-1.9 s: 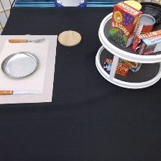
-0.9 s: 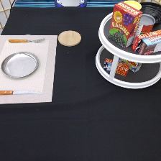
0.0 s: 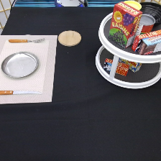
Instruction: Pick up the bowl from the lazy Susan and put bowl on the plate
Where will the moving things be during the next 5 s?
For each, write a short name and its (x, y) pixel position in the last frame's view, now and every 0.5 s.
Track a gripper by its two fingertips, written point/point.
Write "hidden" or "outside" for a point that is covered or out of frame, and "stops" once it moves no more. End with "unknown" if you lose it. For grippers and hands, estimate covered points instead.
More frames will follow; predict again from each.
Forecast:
black bowl: (150, 15) (150, 15) (150, 15) (150, 15) (150, 15) (149, 15) (143, 13) (138, 13) (134, 14) (131, 14) (132, 14)
red raisins box: (125, 25) (125, 25) (125, 25) (125, 25) (126, 25) (127, 26) (134, 29) (140, 31) (146, 32) (150, 33) (150, 33)
green parmesan canister: (129, 17) (129, 17) (129, 17) (129, 17) (129, 17) (129, 18) (130, 21) (132, 23) (133, 24) (135, 26) (135, 26)
red butter box: (116, 67) (116, 67) (116, 67) (117, 67) (117, 67) (118, 68) (125, 71) (130, 72) (134, 72) (138, 72) (138, 72)
yellow and blue can: hidden hidden hidden hidden hidden hidden (111, 47) (110, 49) (109, 51) (108, 53) (108, 52)
gripper: (88, 5)/outside (95, 10)/(112, 0) (99, 16)/(115, 5) (99, 25)/(114, 15) (98, 29)/(113, 20) (98, 31)/(113, 23) (97, 36)/(112, 28) (97, 44)/(113, 35) (97, 44)/(112, 34) (92, 31)/(107, 21) (92, 27)/(107, 17)

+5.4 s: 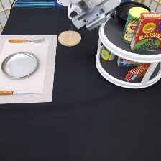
black bowl: (133, 14) (130, 15) (127, 16) (125, 19) (123, 21) stops
red raisins box: (149, 33) (153, 32) (157, 32) (160, 37) (160, 42) stops
green parmesan canister: (135, 26) (138, 27) (141, 27) (147, 28) (151, 28) stops
red butter box: (137, 72) (141, 72) (146, 71) (151, 68) (154, 65) stops
yellow and blue can: (108, 52) (109, 55) (109, 58) (114, 63) (119, 67) stops
gripper: (97, 27)/(112, 18) (97, 29)/(112, 20) (94, 33)/(109, 25) (93, 40)/(108, 32) (95, 46)/(111, 38) (91, 44)/(108, 34) (82, 28)/(100, 17) (88, 8)/outside (98, 8)/(120, 1) (95, 16)/(115, 12) (94, 21)/(113, 18)

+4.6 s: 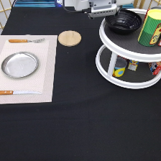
black bowl: (123, 21) (123, 21) (123, 21) (122, 19) (112, 14) (102, 9) (81, 18) (60, 28) (42, 37) (28, 42) (17, 45)
gripper: (94, 17)/(114, 14) (94, 21)/(113, 18) (100, 20)/(113, 19) (107, 19)/(108, 19) (105, 5)/(105, 5) (85, 3)/(85, 3) (62, 16)/(62, 16) (42, 23)/(42, 23) (34, 30)/(34, 30) (27, 33)/(27, 33) (21, 35)/(21, 35)

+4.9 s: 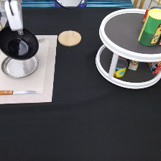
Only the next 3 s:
black bowl: (18, 43) (13, 54) (14, 59) (15, 62) (17, 62) stops
gripper: (22, 33)/(22, 33) (21, 44)/(21, 44) (22, 52)/(22, 52) (26, 53)/(26, 53) (28, 51)/(27, 54) (30, 42)/(24, 53) (27, 30)/(20, 43)

